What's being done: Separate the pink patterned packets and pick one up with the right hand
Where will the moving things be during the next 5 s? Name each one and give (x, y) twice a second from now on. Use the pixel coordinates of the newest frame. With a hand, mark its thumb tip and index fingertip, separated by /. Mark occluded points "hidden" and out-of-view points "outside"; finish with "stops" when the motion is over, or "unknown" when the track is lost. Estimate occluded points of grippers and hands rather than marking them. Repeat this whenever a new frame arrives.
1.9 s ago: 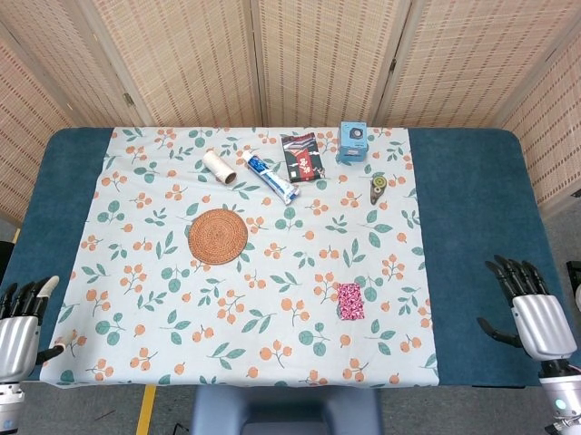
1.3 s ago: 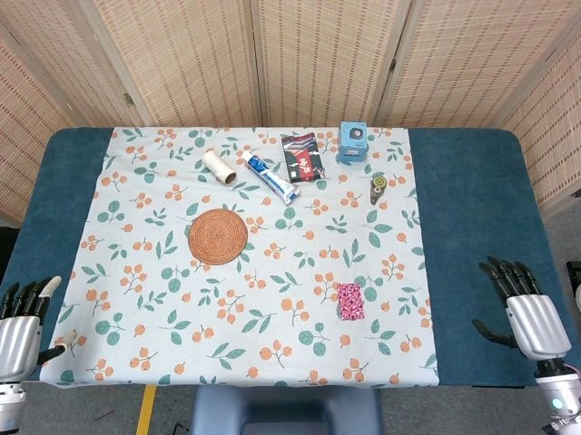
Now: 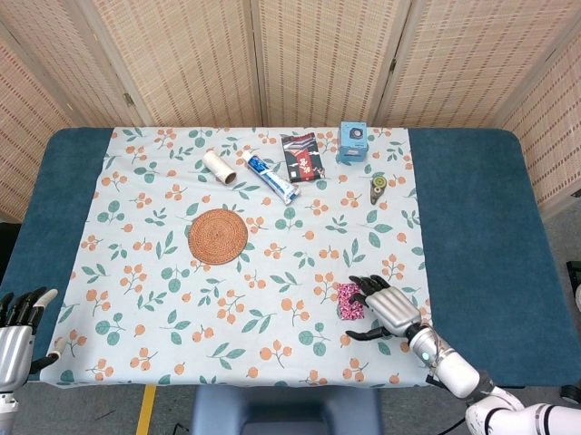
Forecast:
pink patterned packet: (351, 301) (351, 301) (367, 301) (385, 301) (391, 300) stops
pink patterned packet: (350, 301) (350, 301) (359, 301) (367, 301) (370, 301) (369, 300) (367, 294) stops
right hand: (346, 333)/(350, 302) (341, 330)/(346, 300) (355, 329)/(361, 300) (373, 328)/(379, 299) (377, 327)/(384, 297) (359, 334)/(365, 304) (355, 324)/(361, 294) (357, 327)/(363, 297) (363, 341)/(368, 310) stops

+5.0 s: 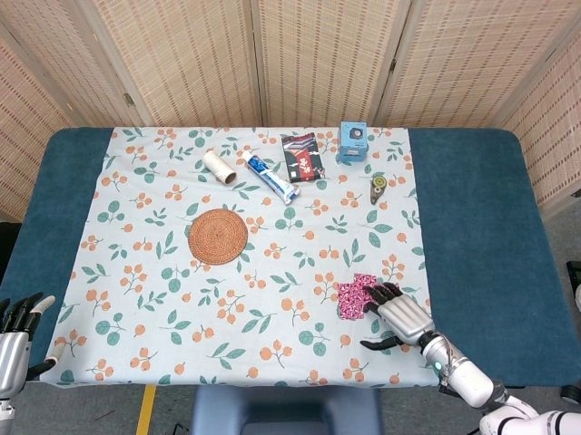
pink patterned packet: (366, 291) (365, 285) (360, 268) (358, 259) stops
right hand: (360, 343)/(365, 312) (360, 330)/(368, 304) (356, 315)/(364, 289) (360, 311)/(365, 280) (367, 314)/(364, 277) (365, 320)/(354, 277) (357, 323)/(349, 280) (352, 323)/(344, 280) stops

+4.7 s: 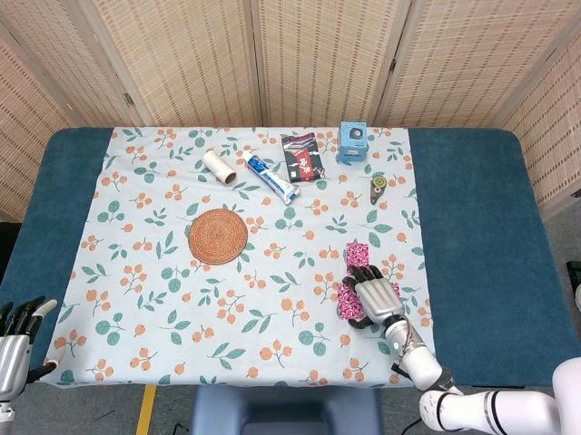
pink patterned packet: (350, 301) (350, 303) (369, 299) (391, 300) stops
right hand: (349, 321)/(343, 281) (350, 323)/(343, 283) (368, 318)/(362, 278) (391, 320)/(387, 280) (388, 320)/(383, 280) (387, 314)/(381, 272) (377, 294)/(374, 251) (358, 278)/(357, 239) stops

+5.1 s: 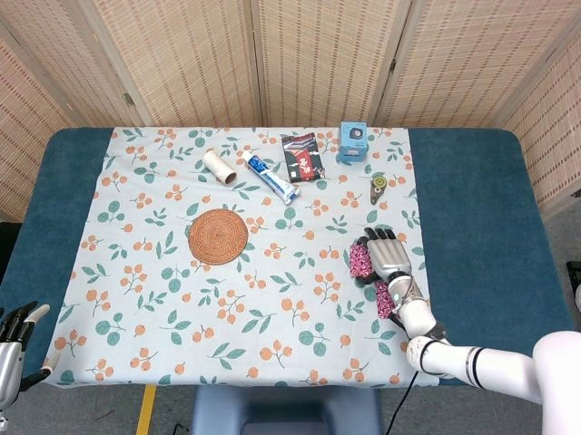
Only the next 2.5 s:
pink patterned packet: (361, 261) (375, 270) (389, 297) stops
right hand: (357, 278)/(358, 242) (372, 288)/(371, 251) (388, 316)/(384, 276) (390, 320)/(385, 281) (392, 315)/(387, 272) (399, 309)/(393, 264)

